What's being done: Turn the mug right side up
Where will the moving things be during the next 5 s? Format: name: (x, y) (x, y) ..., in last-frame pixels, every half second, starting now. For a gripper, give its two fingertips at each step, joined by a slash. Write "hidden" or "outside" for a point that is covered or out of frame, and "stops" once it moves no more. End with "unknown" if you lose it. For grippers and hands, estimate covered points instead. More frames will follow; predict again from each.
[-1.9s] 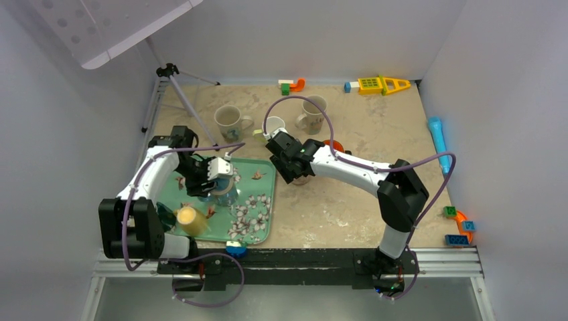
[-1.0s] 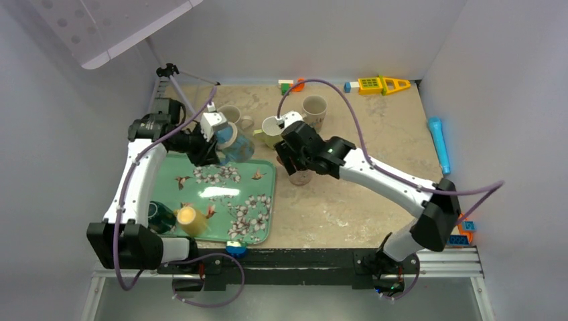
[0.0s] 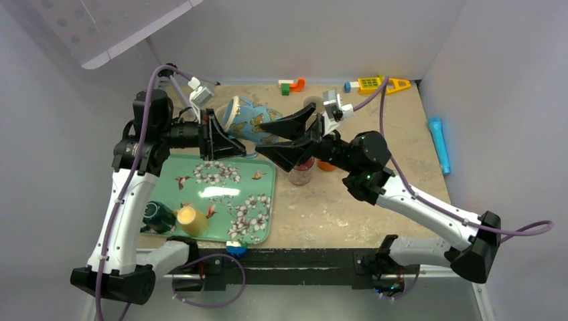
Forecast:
blue butterfly mug: (253, 121) (252, 121) (253, 119) (254, 119) (272, 123) (347, 140) (378, 146) stops
dark green mug: (159, 217) (159, 217) (159, 217) (159, 217) (159, 217) (159, 217) (159, 217) (159, 217) (160, 216) (166, 207) (181, 194)
robot's left gripper: (245, 147)/(246, 150) (243, 145)/(244, 148) (242, 142)/(243, 146) (244, 143)/(245, 147) (244, 144)/(251, 165) (214, 151)/(227, 175) (193, 180)/(204, 201) (152, 183)/(172, 201) (126, 208)/(139, 219) (142, 214)/(151, 226) (169, 197)/(174, 204)
robot's right gripper: (256, 145)/(260, 125) (271, 144)/(281, 122) (271, 146)/(282, 128) (267, 152)/(271, 133) (265, 130)/(266, 128) (357, 123)/(360, 123) (369, 141)/(371, 141) (363, 140)/(371, 140) (359, 129)/(383, 130) (355, 127)/(380, 128) (352, 127)/(377, 127)

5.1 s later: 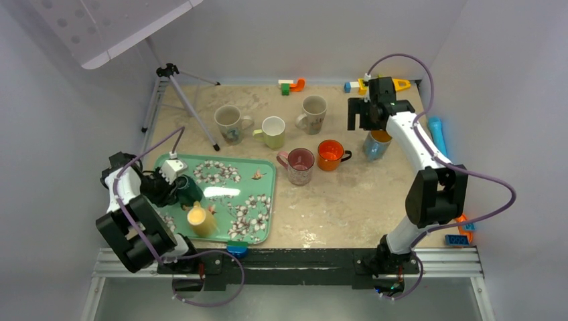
dark green mug: (186, 190) (194, 154) (210, 126) (227, 122) (255, 129) (324, 168) (329, 196) stops
yellow mug: (201, 221) (201, 221) (201, 221) (201, 221) (201, 221) (201, 221) (202, 221) (205, 219) (217, 204) (222, 198) (222, 198)
robot's left gripper: (170, 194)/(175, 200) (173, 178)/(175, 179) (206, 143)/(208, 145) (224, 142)/(225, 144) (220, 144)/(232, 163) (191, 182)/(206, 200) (184, 200)/(197, 219) (191, 211)/(198, 222) (214, 182)/(220, 192) (208, 150)/(221, 163) (192, 169)/(205, 179)
robot's right gripper: (351, 127)/(377, 127) (348, 124)/(374, 122) (261, 137)/(276, 119) (240, 138)/(242, 126) (251, 124)/(252, 123) (318, 177)/(319, 176) (320, 204)/(321, 203) (312, 202)/(322, 195) (311, 192)/(327, 184) (289, 164)/(309, 156) (251, 155)/(269, 145)

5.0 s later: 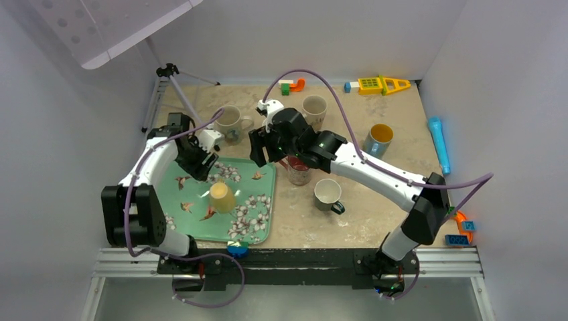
yellow mug: (222, 198) (229, 199) (228, 200) (225, 201) (215, 194) (223, 157) (237, 152) (290, 126) (366, 155) (364, 172) (362, 176)
robot's left gripper: (194, 169)/(206, 179) (232, 169)/(238, 181) (238, 171)/(246, 186) (230, 181)/(237, 192) (234, 191)/(235, 193) (243, 136)/(244, 139) (255, 126)/(256, 128) (241, 121)/(257, 142) (207, 143)/(229, 160) (206, 150)/(227, 165) (206, 150)/(228, 165)
robot's right gripper: (252, 156)/(270, 146) (264, 156)/(284, 146) (276, 155)/(297, 146) (281, 156)/(302, 147) (287, 155)/(309, 146) (282, 154)/(303, 141) (249, 170)/(253, 152) (266, 140)/(268, 139) (361, 160)/(363, 160) (353, 180)/(355, 180) (345, 176)/(360, 174)

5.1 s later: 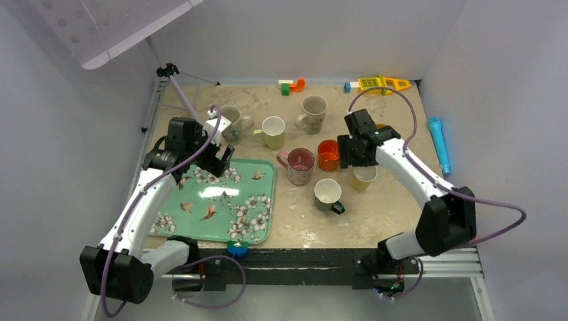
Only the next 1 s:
robot's left gripper: (207, 150)/(228, 165) (199, 147)/(224, 157) (192, 152)/(217, 159)
robot's right gripper: (345, 166)/(365, 164) (366, 126)/(394, 129) (379, 130)/(407, 141)

